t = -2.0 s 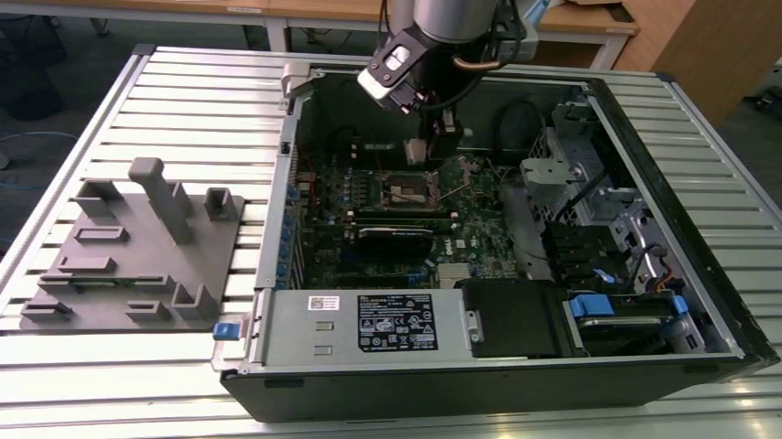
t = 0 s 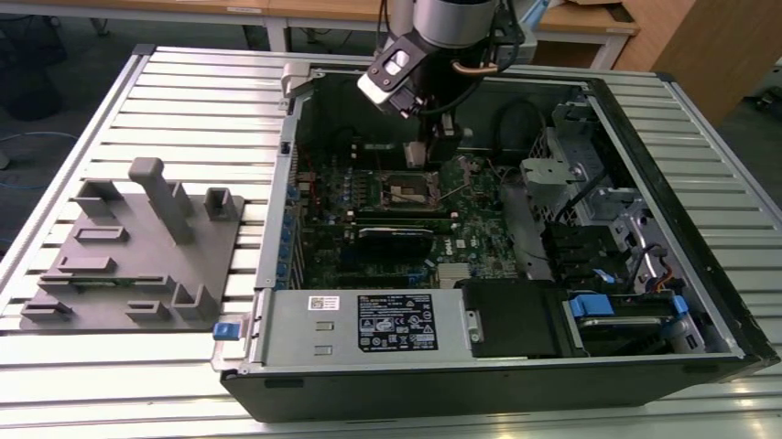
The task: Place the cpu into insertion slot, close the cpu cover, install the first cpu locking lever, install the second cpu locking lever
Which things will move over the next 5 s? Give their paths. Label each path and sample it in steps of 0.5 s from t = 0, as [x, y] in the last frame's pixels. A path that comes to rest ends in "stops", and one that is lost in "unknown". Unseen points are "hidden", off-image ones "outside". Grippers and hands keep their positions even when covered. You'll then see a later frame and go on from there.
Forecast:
cpu with gray handle: [423, 154] [423, 155] [423, 155] [423, 155] [421, 159] [418, 161] [416, 163] stops

